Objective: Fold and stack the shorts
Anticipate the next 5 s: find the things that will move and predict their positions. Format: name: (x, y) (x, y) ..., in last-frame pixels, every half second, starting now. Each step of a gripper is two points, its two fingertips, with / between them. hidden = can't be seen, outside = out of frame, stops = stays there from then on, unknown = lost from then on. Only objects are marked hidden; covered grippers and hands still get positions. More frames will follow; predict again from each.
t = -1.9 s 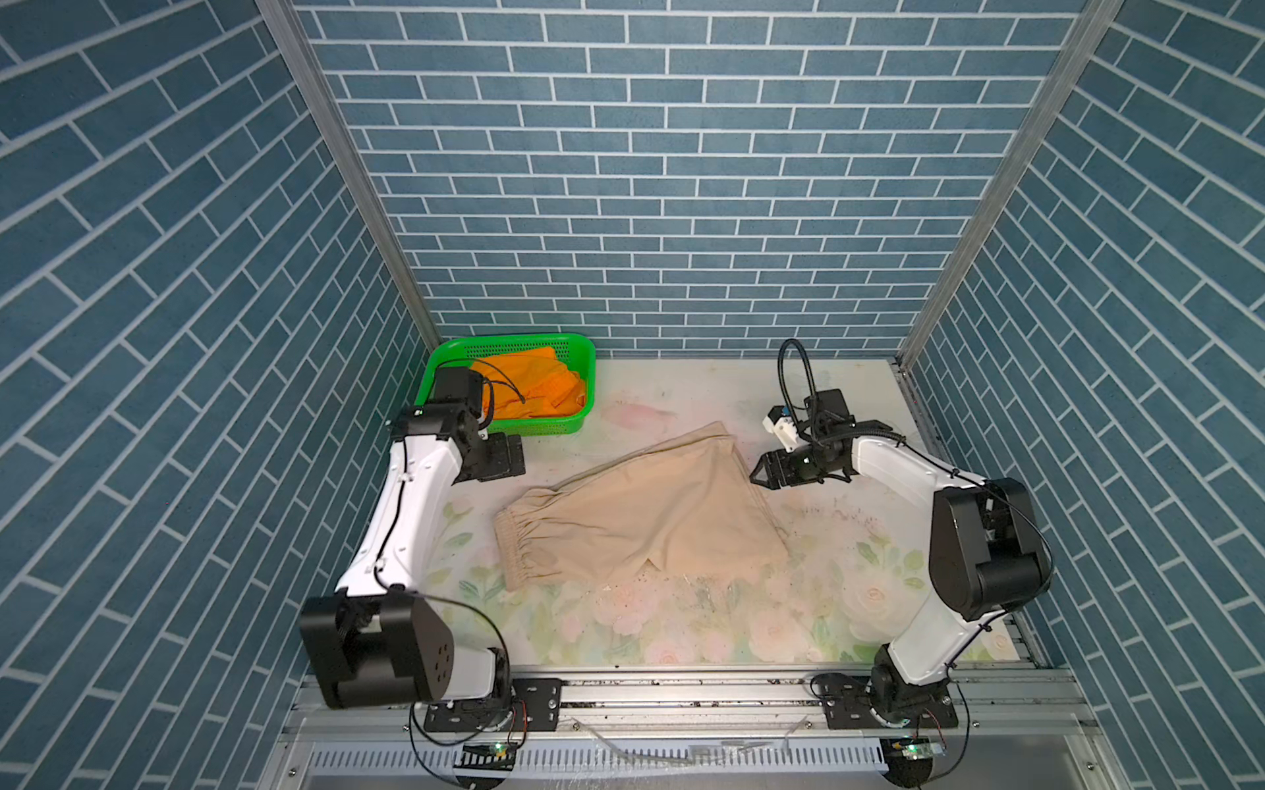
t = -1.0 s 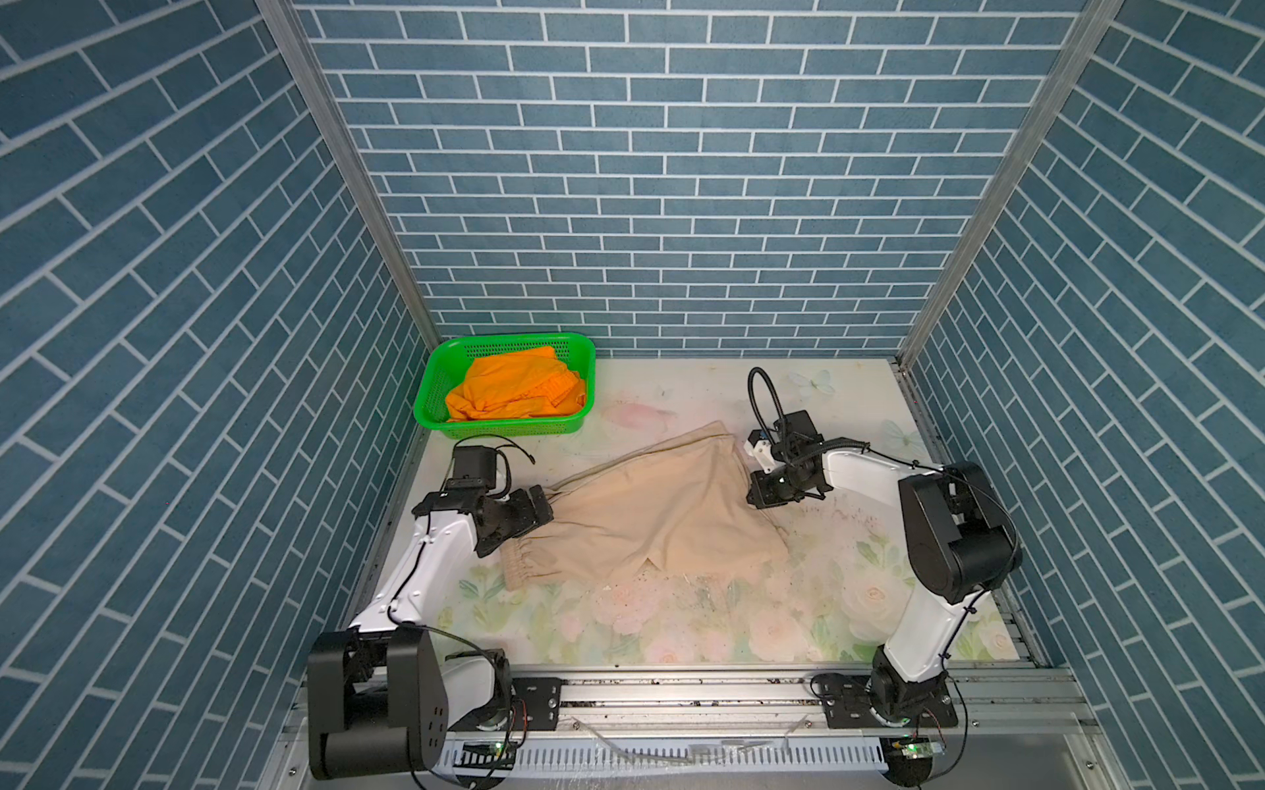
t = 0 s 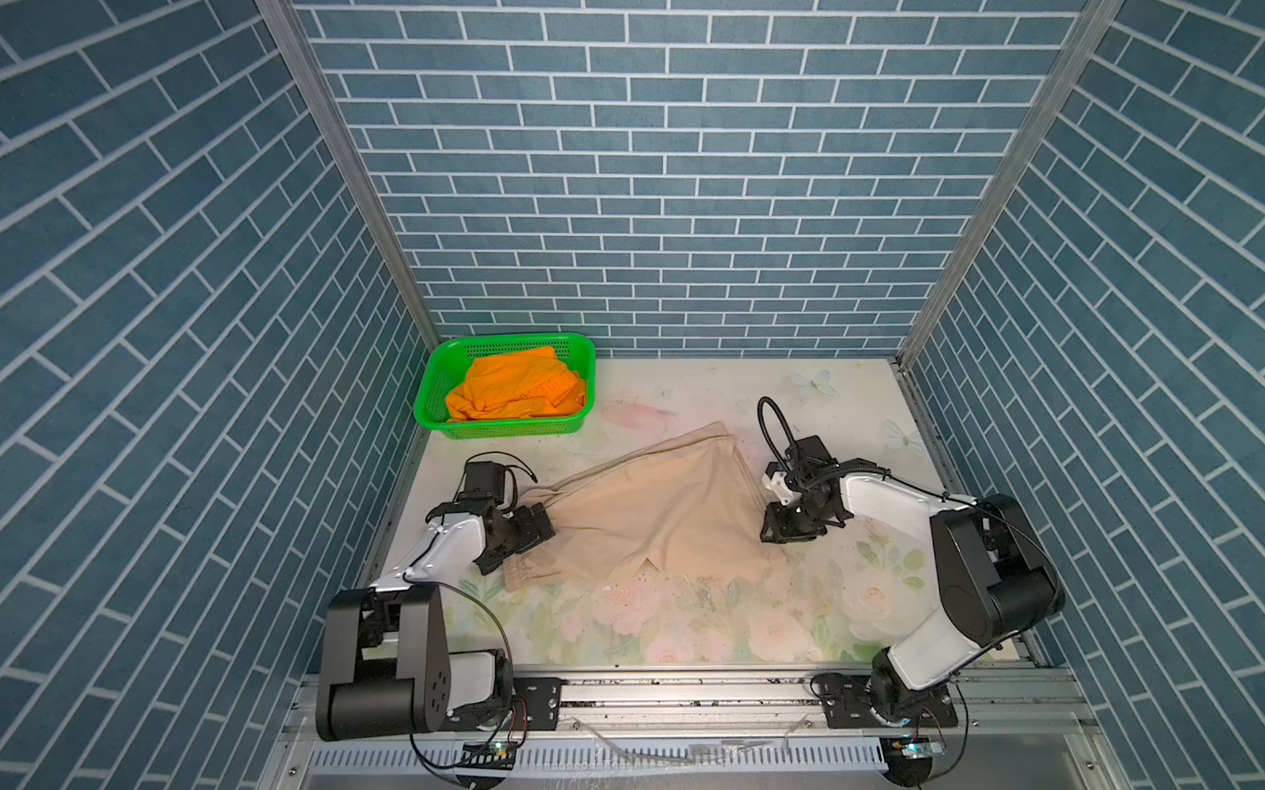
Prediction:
beige shorts: (654, 515) (658, 517) (660, 519) (660, 519) (659, 517) (660, 517) (662, 519) (662, 519) (678, 517) (719, 512) (739, 510)
robot's left gripper: (507, 556)/(551, 530) (502, 558)/(547, 534) (501, 558)/(546, 534) (501, 558)/(546, 534) (501, 558)/(547, 534) (501, 556)/(547, 532) (495, 521)/(542, 498) (488, 532)/(537, 507) (490, 531)/(539, 507) (521, 515)/(569, 498) (460, 480)/(512, 456)
robot's right gripper: (762, 540)/(775, 538) (781, 538)/(782, 538) (785, 543)/(814, 546) (775, 562)/(791, 566) (788, 539)/(788, 539) (802, 565)/(818, 568) (753, 475)/(783, 476) (739, 477)/(766, 478) (741, 473)/(742, 474) (822, 475)/(825, 476) (738, 442)/(768, 432)

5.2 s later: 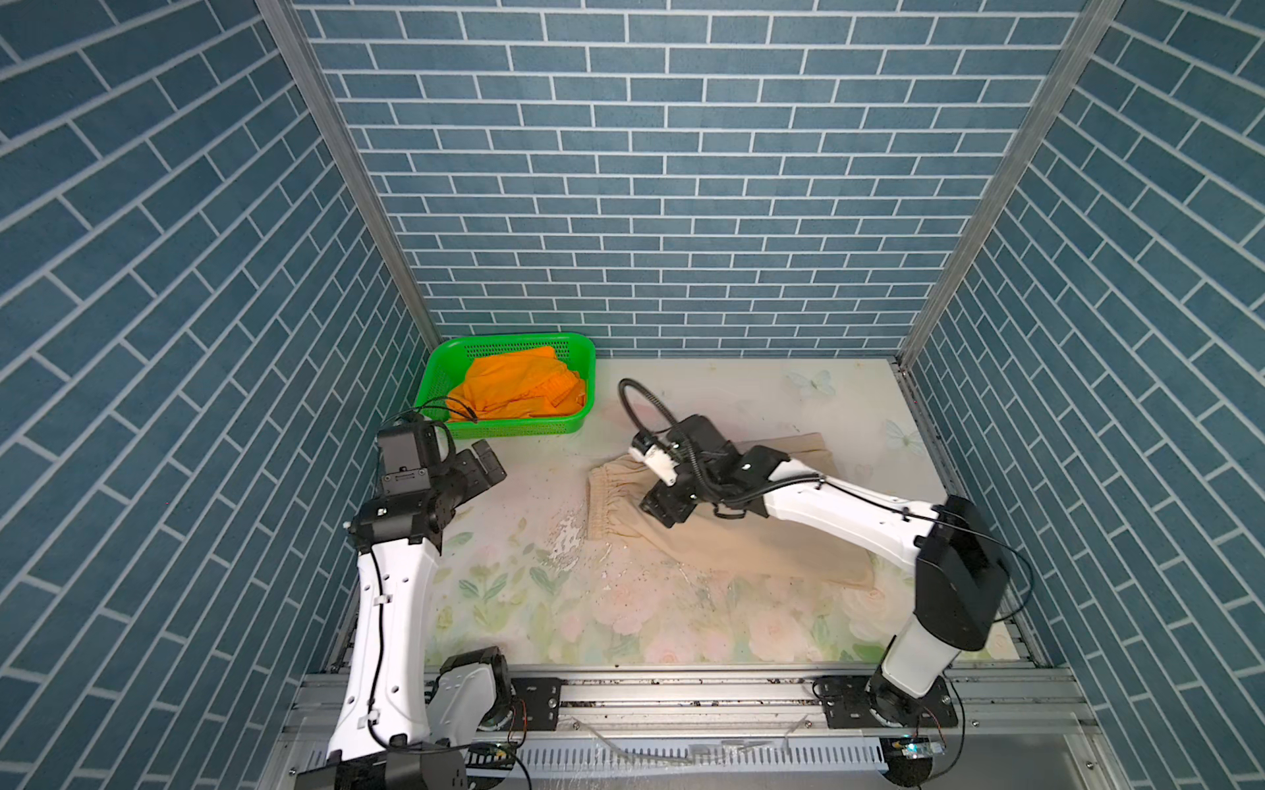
beige shorts: (739, 510) (739, 510) (739, 510) (739, 510) (739, 509) (737, 508) (736, 508) (734, 508) (667, 514) stops
robot's left gripper: (443, 486)/(494, 456) (445, 498)/(493, 467) (452, 501)/(499, 472) (460, 505)/(505, 475) (509, 529)/(542, 495) (564, 524)/(589, 493) (586, 516)/(611, 487) (608, 500)/(612, 496) (550, 473)/(554, 470) (556, 472)/(560, 471) (589, 450)/(593, 449)
robot's right gripper: (644, 504)/(667, 476) (597, 547)/(612, 501) (605, 549)/(613, 502) (610, 525)/(610, 523) (613, 529)/(614, 526) (610, 528)/(611, 525) (610, 524)/(611, 521) (602, 528)/(609, 514) (669, 505)/(686, 487) (732, 568)/(733, 568) (732, 576)/(736, 574)

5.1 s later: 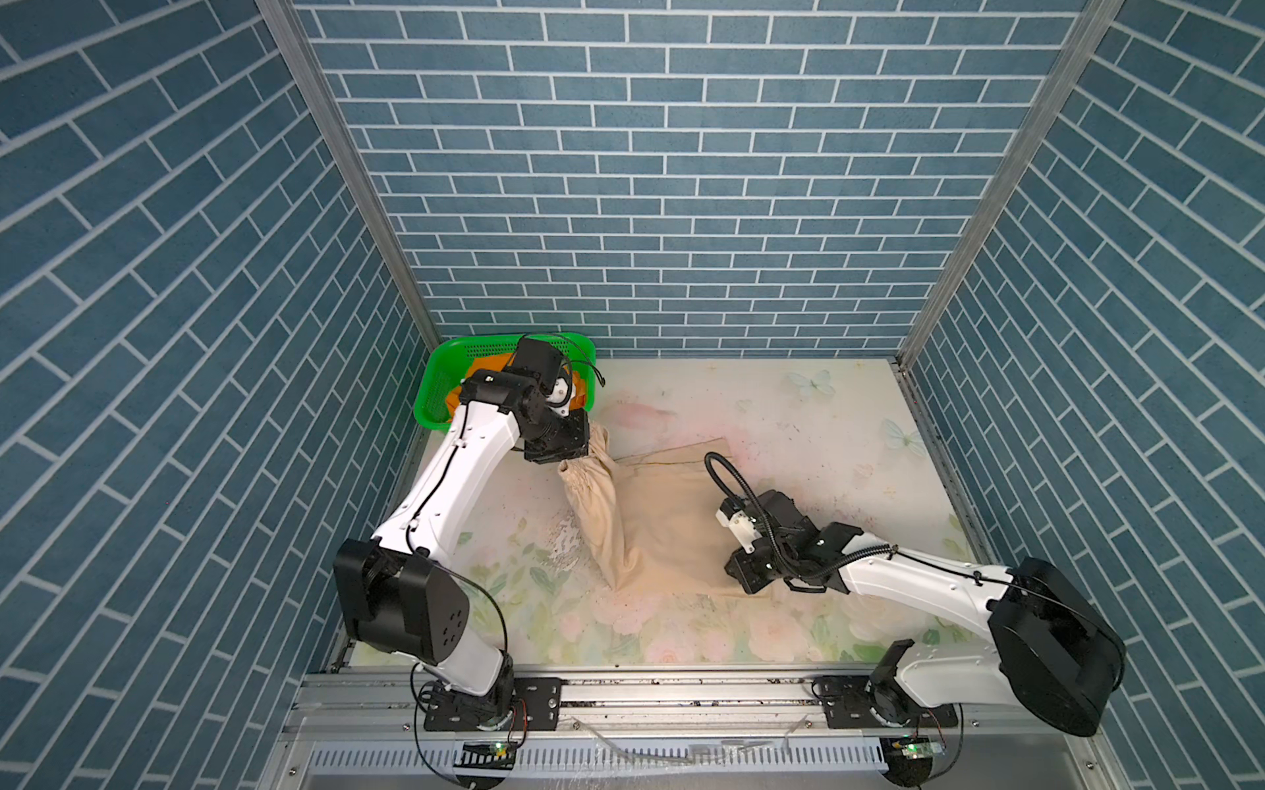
robot's left gripper: (582, 453)/(587, 452) (561, 450)/(565, 450) (554, 448)/(558, 447) (602, 459)/(607, 459) (660, 473)/(664, 473) (674, 487)/(721, 492) (631, 454)/(681, 458) (568, 496)/(617, 488) (574, 496)/(622, 487) (574, 499)/(622, 491) (587, 492)/(632, 488)
robot's right gripper: (726, 571)/(730, 568) (614, 570)/(614, 569) (611, 577)/(614, 572) (717, 587)/(718, 586) (724, 592)/(725, 592) (720, 582)/(732, 575) (725, 539)/(751, 533) (702, 541)/(723, 551) (698, 539)/(717, 552) (701, 529)/(709, 534) (717, 524)/(719, 525)

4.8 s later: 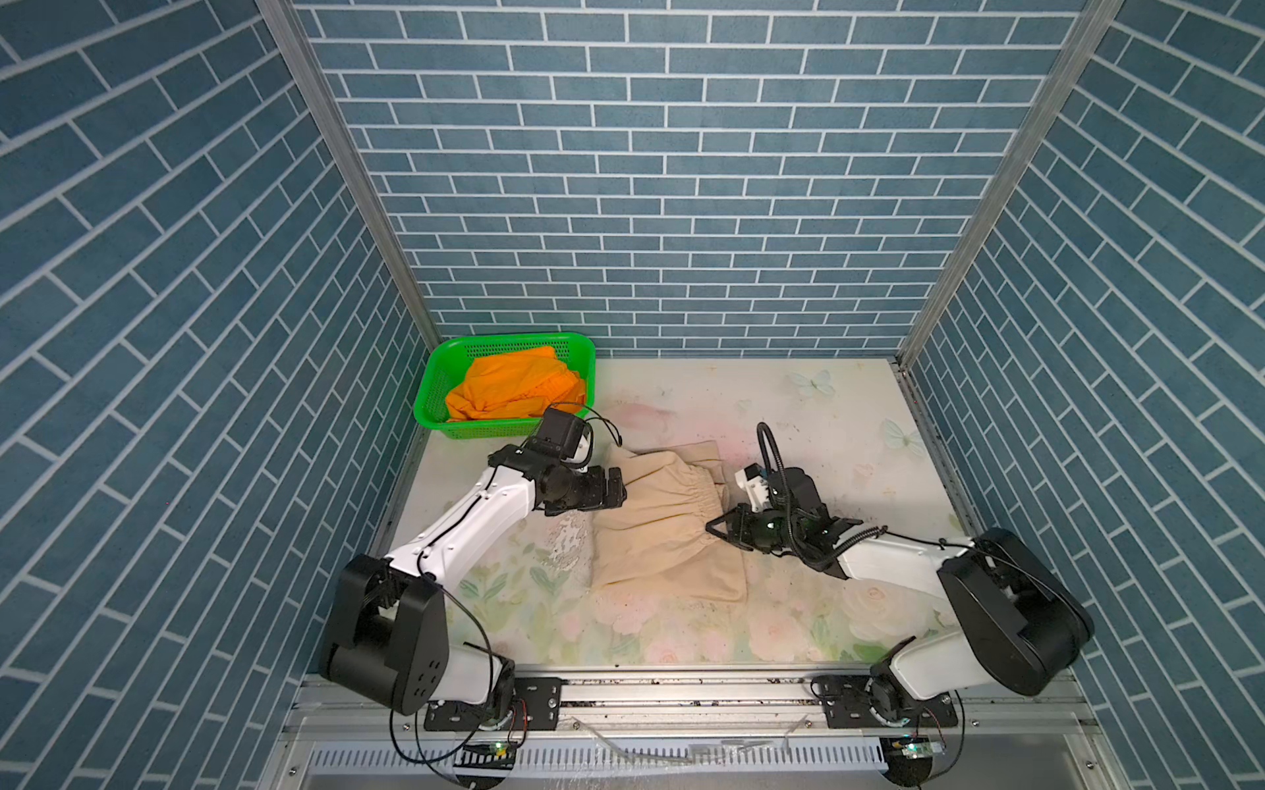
beige shorts: (666, 527) (677, 529) (682, 529) (682, 529) (682, 529) (682, 529) (682, 529) (687, 519) (716, 472) (758, 454) (797, 436)
robot's left gripper: (579, 502)/(625, 496) (606, 484)/(650, 484) (635, 483)/(676, 487) (621, 465)/(665, 472) (603, 511)/(647, 515) (524, 477)/(575, 465) (512, 484)/(562, 471) (504, 489)/(557, 479) (508, 495)/(559, 483) (517, 492)/(567, 482) (519, 493)/(568, 483)
robot's right gripper: (708, 527)/(709, 528) (727, 543)/(728, 544) (728, 557)/(744, 563) (709, 501)/(717, 500) (697, 508)/(702, 508) (658, 523)/(677, 498) (656, 608)/(665, 566) (647, 581)/(658, 542) (676, 483)/(704, 464) (746, 417)/(777, 412) (721, 420)/(756, 411)

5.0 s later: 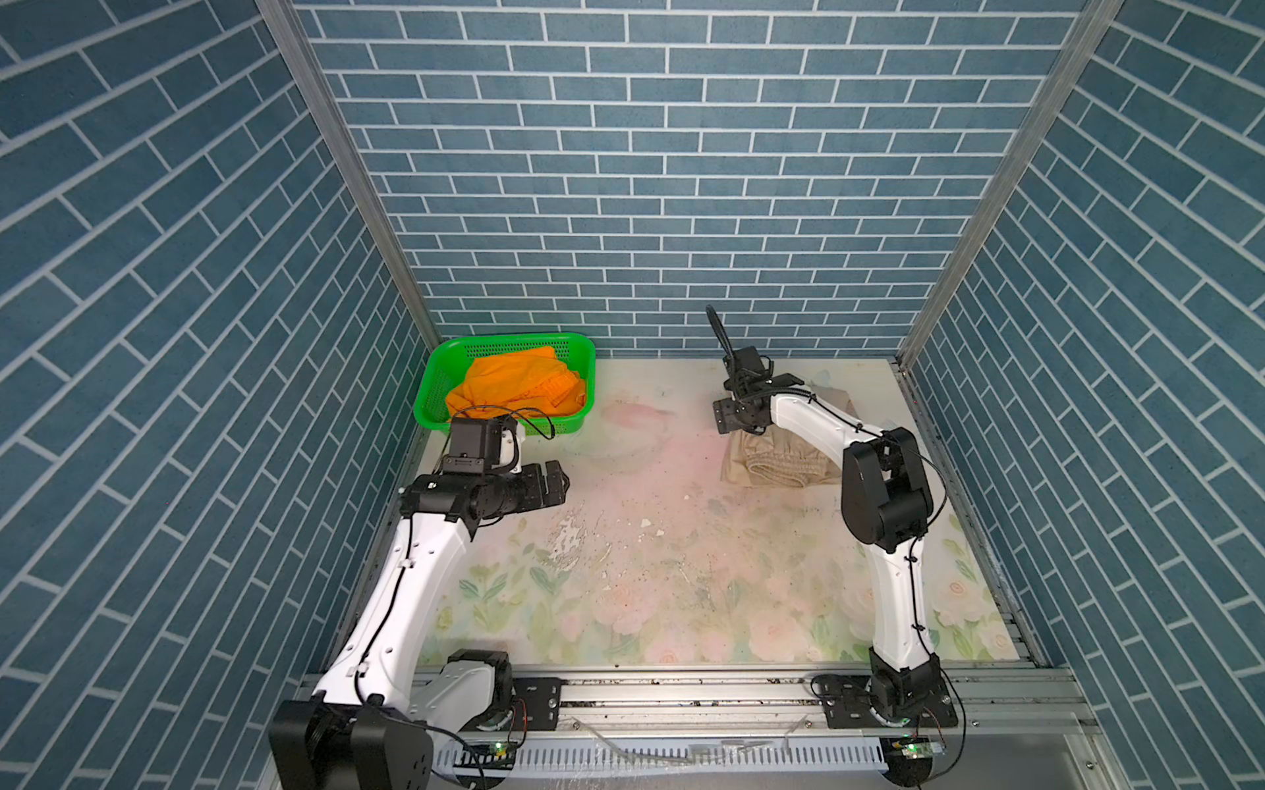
beige shorts: (797, 436) (797, 436) (820, 434) (842, 425) (852, 421) stops
robot's left gripper: (519, 493)/(568, 483) (520, 494)/(569, 483) (523, 494)/(571, 483) (526, 494)/(573, 482) (526, 494)/(573, 482) (528, 490)/(575, 478) (525, 489)/(572, 476) (503, 418)/(555, 408) (507, 378)/(557, 379) (513, 385)/(557, 396) (511, 413)/(538, 419)
robot's right gripper: (724, 419)/(758, 412) (738, 446)/(773, 437) (771, 451)/(807, 444) (789, 429)/(822, 419) (849, 432)/(888, 442) (855, 456)/(885, 477) (857, 432)/(885, 451) (862, 455)/(892, 475) (819, 426)/(849, 438) (749, 458)/(776, 453) (749, 464)/(775, 460)

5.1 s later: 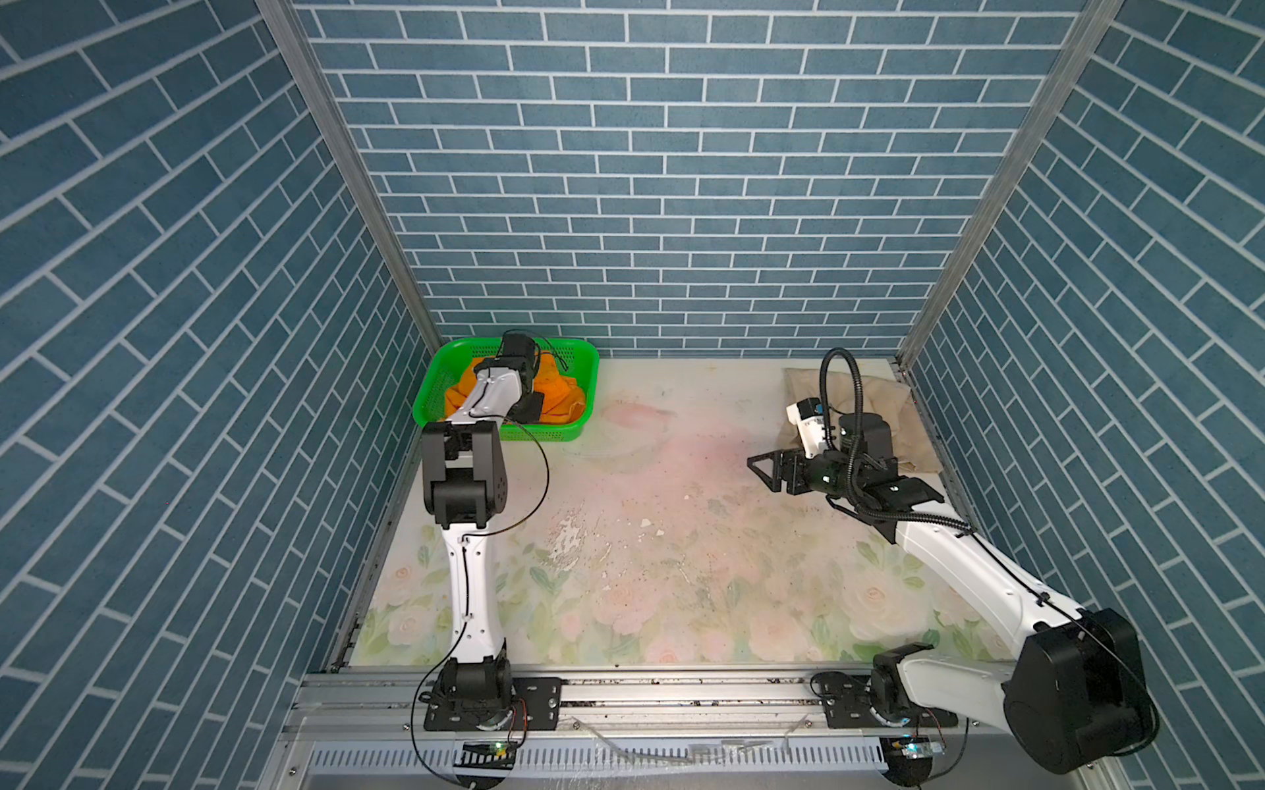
orange shorts: (518, 391) (528, 381) (636, 363) (662, 480) (671, 527) (670, 527) (670, 527) (668, 521) (674, 505) stops
robot's left gripper: (513, 416)/(521, 418) (516, 368)/(519, 369) (632, 328)/(635, 330) (673, 460)/(679, 463) (639, 454)/(682, 477) (610, 500)/(654, 518) (653, 514)/(693, 541) (646, 504)/(689, 534) (635, 481)/(679, 516) (644, 476)/(685, 511) (648, 462)/(684, 497)
robot's right gripper: (748, 462)/(774, 458) (740, 460)/(765, 456) (746, 432)/(773, 424) (762, 448)/(794, 439) (733, 461)/(762, 456) (730, 508)/(759, 500) (732, 548)/(760, 549) (719, 527)/(720, 527) (720, 406)/(721, 406) (709, 424)/(710, 424) (708, 421)/(709, 421)

